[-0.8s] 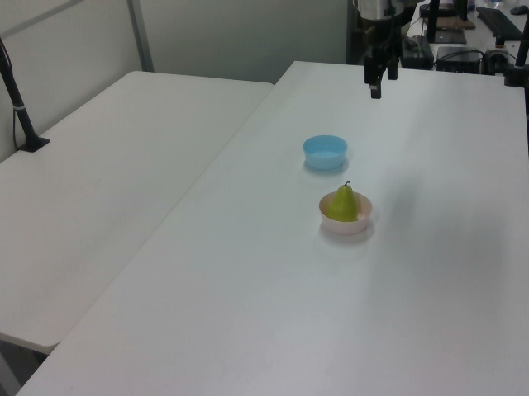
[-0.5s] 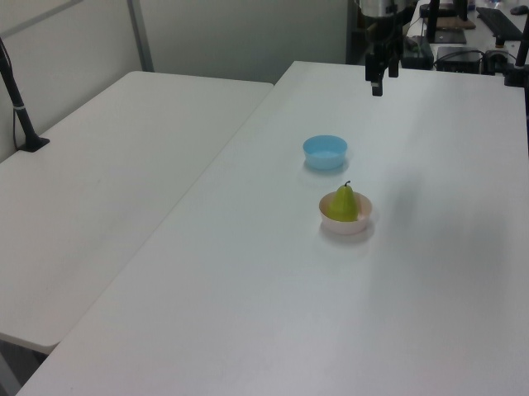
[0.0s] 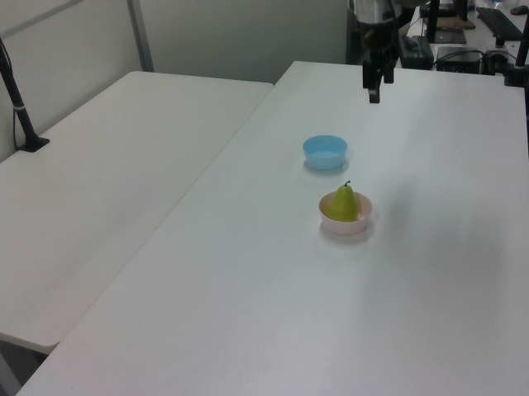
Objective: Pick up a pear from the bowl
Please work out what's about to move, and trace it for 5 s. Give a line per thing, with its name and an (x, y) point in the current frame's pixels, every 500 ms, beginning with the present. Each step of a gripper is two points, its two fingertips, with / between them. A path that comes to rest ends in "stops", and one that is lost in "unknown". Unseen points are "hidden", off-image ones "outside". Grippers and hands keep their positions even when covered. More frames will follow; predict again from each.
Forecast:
green pear: (343, 206) (343, 206) (343, 206) (342, 206) (341, 205) (347, 183) (360, 157) (374, 143) (371, 162) (372, 168) (373, 168)
gripper: (388, 85)/(375, 103) (354, 136)/(347, 157) (353, 185)/(350, 210) (348, 195)/(345, 221) (346, 198)/(343, 219) (345, 181)/(343, 201) (367, 142)/(366, 158) (379, 140)/(378, 156) (375, 155)/(374, 170) (369, 130)/(365, 150) (383, 83)/(373, 102)

